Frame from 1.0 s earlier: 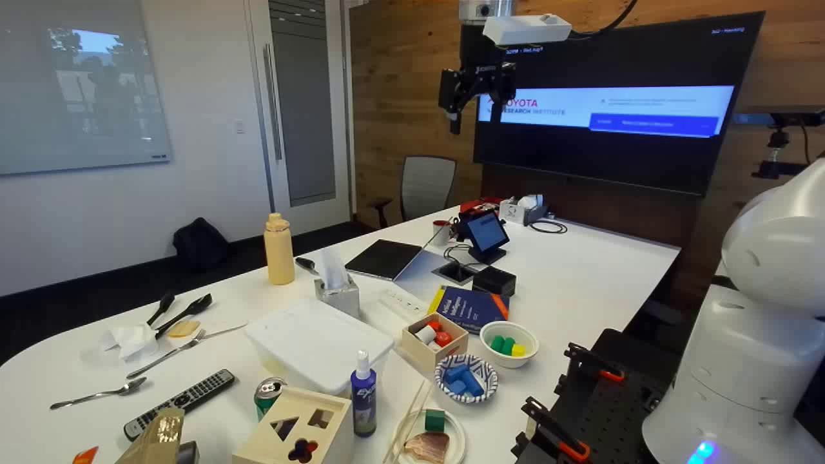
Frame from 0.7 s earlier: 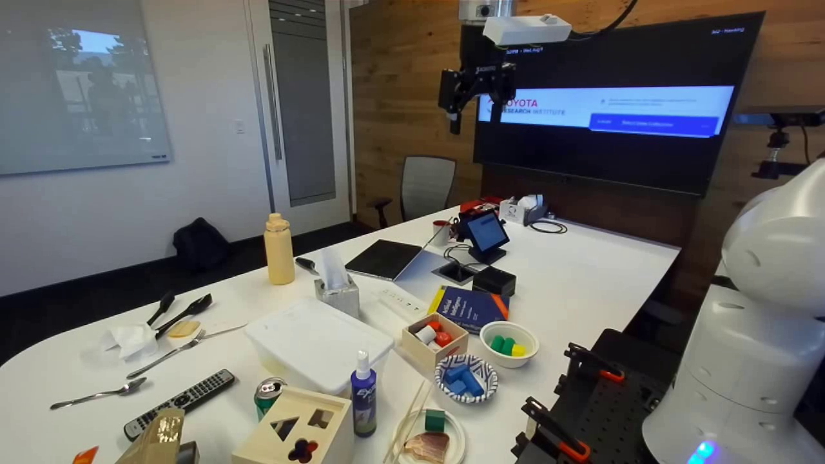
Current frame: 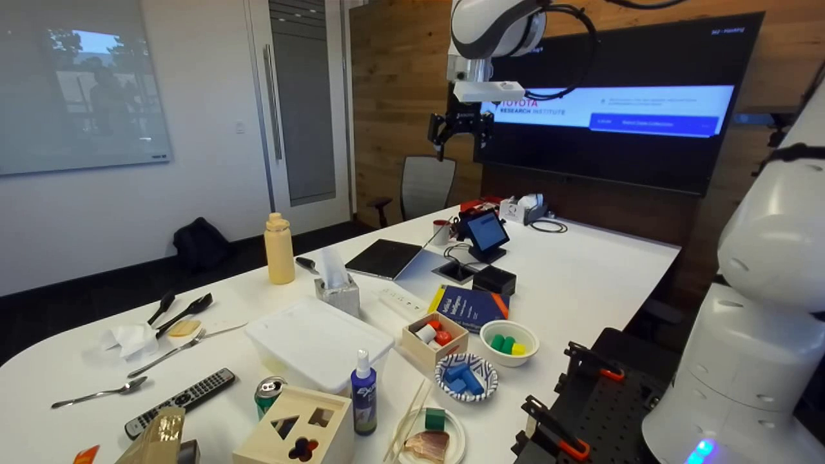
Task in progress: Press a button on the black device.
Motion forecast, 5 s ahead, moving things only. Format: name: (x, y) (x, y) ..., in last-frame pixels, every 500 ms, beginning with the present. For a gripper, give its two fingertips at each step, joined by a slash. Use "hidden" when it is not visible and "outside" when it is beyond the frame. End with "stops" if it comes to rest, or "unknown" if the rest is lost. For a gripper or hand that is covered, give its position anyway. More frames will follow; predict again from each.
gripper: (473, 157)/(440, 160) (478, 174)/(449, 175) (488, 200)/(460, 201) (506, 219)/(478, 219) (513, 245)/(487, 247) (506, 259)/(494, 259) (498, 274)/(497, 274) (492, 275)/(491, 275) stops

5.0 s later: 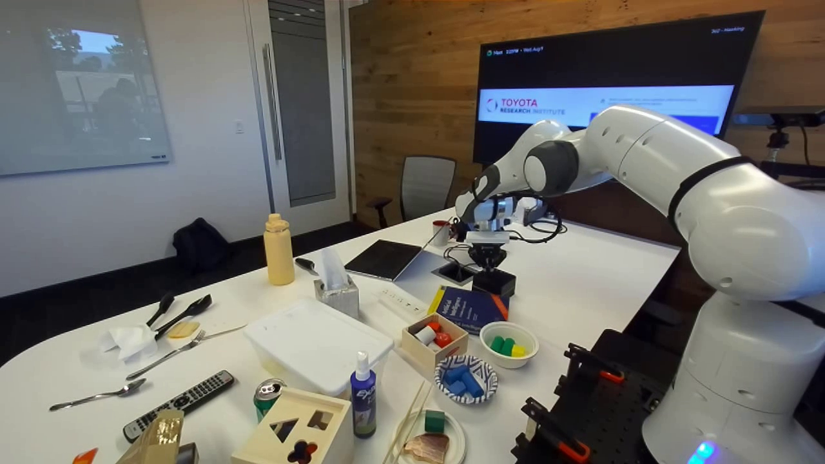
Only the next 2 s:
gripper: (489, 277)/(489, 277) (483, 246)/(476, 246) (484, 215)/(461, 215) (480, 195)/(449, 195) (490, 186)/(455, 186)

